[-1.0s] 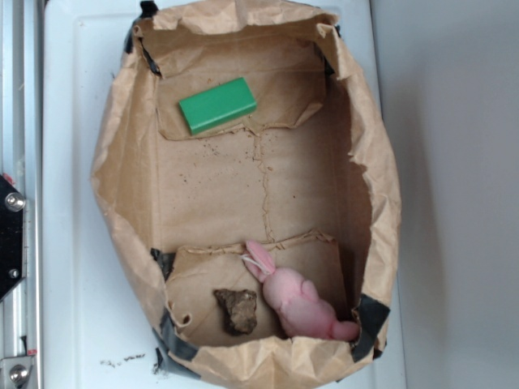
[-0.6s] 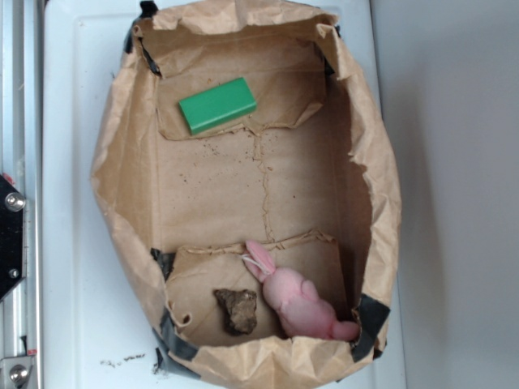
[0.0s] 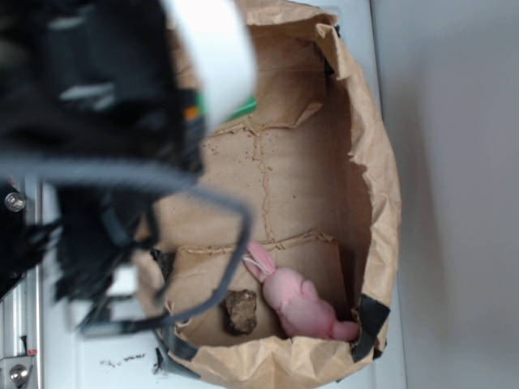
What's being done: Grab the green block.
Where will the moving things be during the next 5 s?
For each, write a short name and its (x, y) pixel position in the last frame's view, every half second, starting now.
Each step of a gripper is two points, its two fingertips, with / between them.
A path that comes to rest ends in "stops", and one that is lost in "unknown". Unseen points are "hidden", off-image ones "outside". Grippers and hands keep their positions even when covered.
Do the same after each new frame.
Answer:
robot gripper: (114, 274)/(104, 146) (215, 200)/(209, 89) (233, 181)/(226, 80) (250, 166)/(239, 75) (259, 165)/(235, 88) (256, 160)/(230, 86) (261, 153)/(235, 81) (263, 151)/(237, 79) (268, 143)/(236, 74) (259, 139)/(223, 77) (252, 137)/(215, 81)

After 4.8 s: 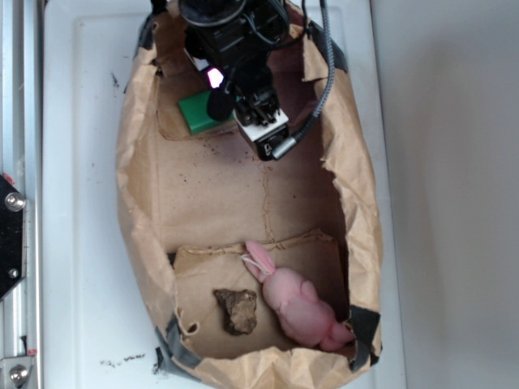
green block: (217, 105) (217, 106) (217, 107) (215, 111) (212, 116) (204, 124) (201, 131) (201, 137) (218, 137) (247, 131) (259, 128)
robot gripper: (255, 137)/(216, 79) (248, 137)/(213, 83) (242, 137)/(211, 87) (234, 137)/(209, 93) (226, 136)/(207, 99) (215, 143)/(199, 107) (212, 152)/(201, 112) (211, 162)/(205, 116) (227, 166)/(225, 114) (257, 162)/(253, 105) (269, 160)/(265, 100)

